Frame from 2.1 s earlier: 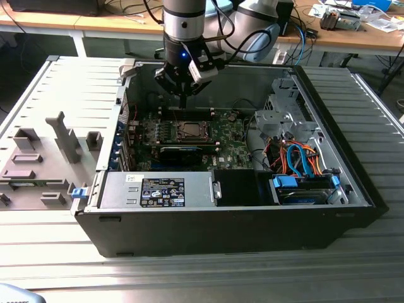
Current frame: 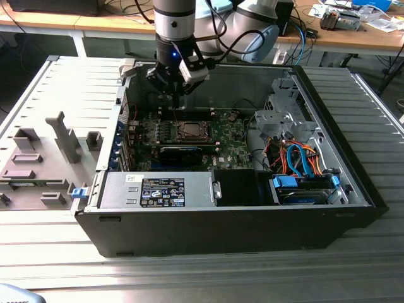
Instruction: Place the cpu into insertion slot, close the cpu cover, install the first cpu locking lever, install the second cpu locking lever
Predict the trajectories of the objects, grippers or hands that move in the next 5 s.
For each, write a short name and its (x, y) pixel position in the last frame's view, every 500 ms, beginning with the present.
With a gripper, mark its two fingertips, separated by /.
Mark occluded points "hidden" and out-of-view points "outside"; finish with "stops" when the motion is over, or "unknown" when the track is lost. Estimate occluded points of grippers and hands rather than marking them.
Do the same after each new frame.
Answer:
gripper: (176, 107)/(176, 107) (175, 107)/(174, 107) (173, 107)/(173, 107) (172, 107)/(171, 107) (170, 107)/(169, 107) (167, 107)/(167, 107) stops

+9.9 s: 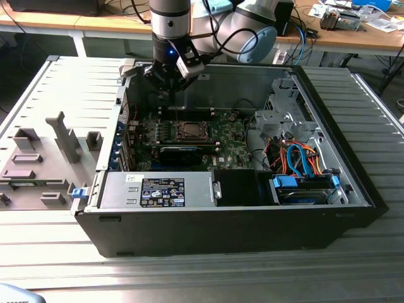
metal cpu locking lever: (176, 112) (177, 112) (178, 112) (180, 113) (189, 115) stops
gripper: (172, 103)/(172, 103) (173, 103)/(173, 103) (174, 103)/(174, 103) (175, 103)/(175, 103) (177, 106)/(176, 106) (177, 107)/(176, 107) (177, 108)/(176, 108) (177, 110)/(177, 110) (178, 111)/(178, 111) stops

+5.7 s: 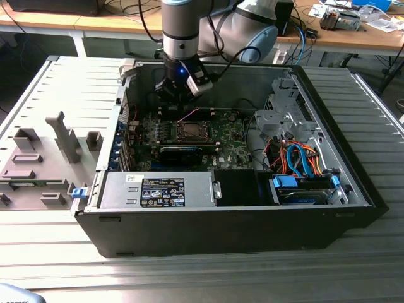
gripper: (180, 115)/(180, 115) (181, 116)/(181, 116) (181, 118)/(181, 118) (181, 118)/(181, 118) (182, 119)/(181, 119) (183, 119)/(183, 119) (185, 120)/(185, 120) (186, 120)/(186, 120) (188, 120)/(188, 120) (189, 121)/(189, 121) (192, 121)/(192, 121)

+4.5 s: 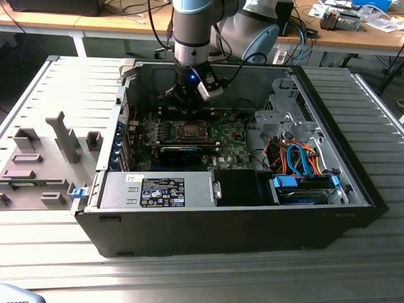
gripper: (189, 121)/(189, 121) (192, 121)/(192, 121) (194, 121)/(194, 121) (196, 121)/(196, 121) (197, 121)/(197, 121) (197, 120)/(197, 120) (197, 118)/(197, 118) (197, 120)/(197, 120) (197, 124)/(197, 124) stops

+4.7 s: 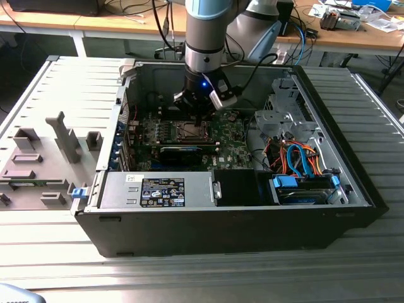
gripper: (198, 125)/(198, 125) (198, 123)/(198, 123) (198, 123)/(198, 123) (198, 122)/(198, 122) (198, 122)/(198, 122) (198, 123)/(198, 123) (198, 125)/(198, 125) (199, 129)/(199, 129) (199, 132)/(199, 132) (199, 133)/(199, 133) (196, 135)/(196, 135)

